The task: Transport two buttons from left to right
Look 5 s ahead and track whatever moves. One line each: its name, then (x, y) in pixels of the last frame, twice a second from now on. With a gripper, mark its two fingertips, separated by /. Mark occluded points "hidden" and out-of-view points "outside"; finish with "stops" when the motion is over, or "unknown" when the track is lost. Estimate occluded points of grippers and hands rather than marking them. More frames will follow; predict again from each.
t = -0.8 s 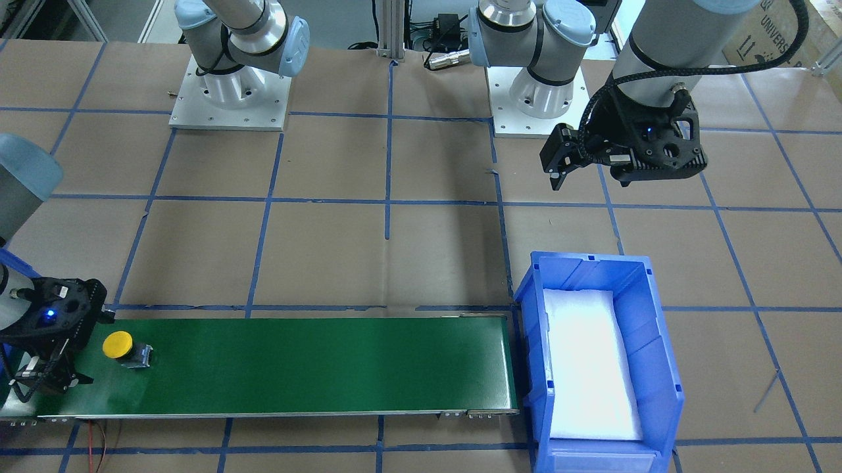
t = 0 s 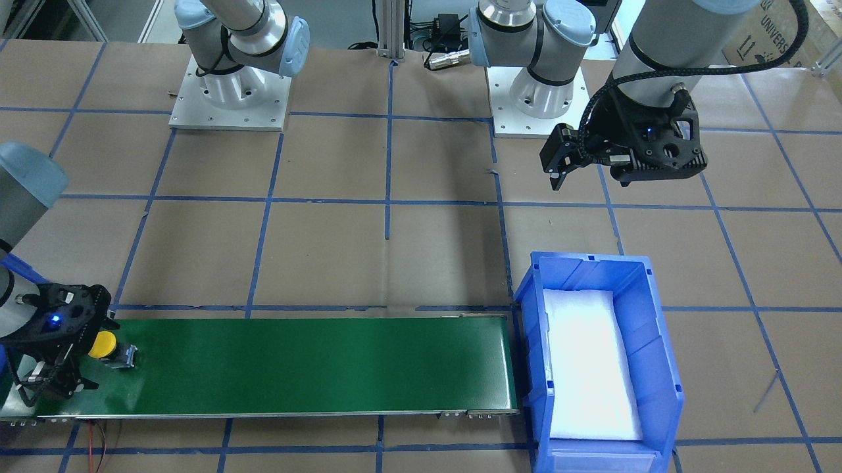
yellow push button: (112, 349) (105, 351) (85, 349) (46, 340) hidden hidden hidden hidden hidden hidden hidden
robot's right gripper: (116, 329)/(96, 384) (117, 331)/(98, 382) (112, 344)/(102, 371) (36, 330)/(24, 353) outside outside outside outside outside (11, 143)/outside (205, 151)/(145, 188)

